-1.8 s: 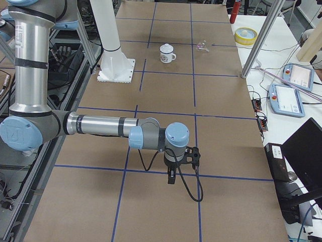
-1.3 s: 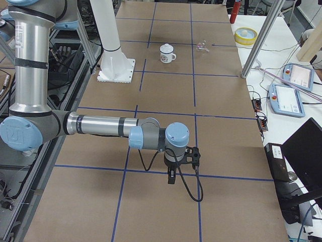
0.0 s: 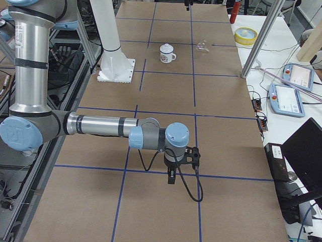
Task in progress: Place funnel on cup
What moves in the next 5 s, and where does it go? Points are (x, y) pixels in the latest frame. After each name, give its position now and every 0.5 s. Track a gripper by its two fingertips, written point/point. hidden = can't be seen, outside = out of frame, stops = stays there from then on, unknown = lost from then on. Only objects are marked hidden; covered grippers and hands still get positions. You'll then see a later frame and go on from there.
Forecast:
white cup lid: (167, 48) (167, 48) (167, 48) (167, 48) (167, 48) (167, 48) (167, 47) (171, 38) (173, 37) (172, 43) (172, 46)
right black gripper: (188, 11)/(188, 9) (179, 28)/(179, 25) (173, 37)/(173, 35) (166, 46)/(167, 43) (166, 47)/(167, 44) (166, 47)/(167, 45) (167, 46)/(167, 44) (171, 37)/(171, 35) (173, 35)/(173, 34) (172, 42)/(172, 40) (171, 45)/(171, 43)

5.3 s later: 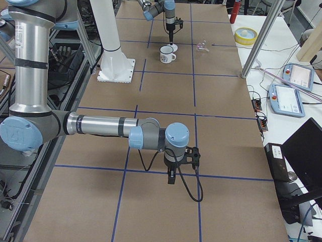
clear glass funnel: (202, 46) (202, 46) (202, 46) (202, 46) (202, 45) (202, 44) (196, 37) (186, 28) (175, 29) (167, 39) (166, 44)
right black gripper: (171, 46)/(171, 43) (182, 44)/(185, 42) (194, 42)/(200, 41) (200, 41)/(207, 40) (202, 41)/(207, 40) (204, 42)/(206, 40) (198, 36)/(200, 34) (189, 27)/(190, 26) (177, 30)/(178, 29) (168, 42)/(168, 41) (166, 46)/(167, 45)

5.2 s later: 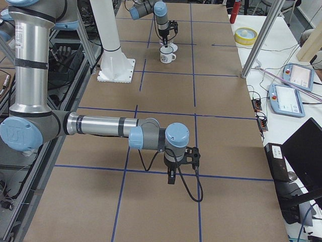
right black gripper: (166, 47)/(166, 46) (167, 50)/(167, 48) (169, 50)/(169, 48) (174, 46)/(174, 44) (177, 43)/(177, 41) outside outside outside outside outside outside

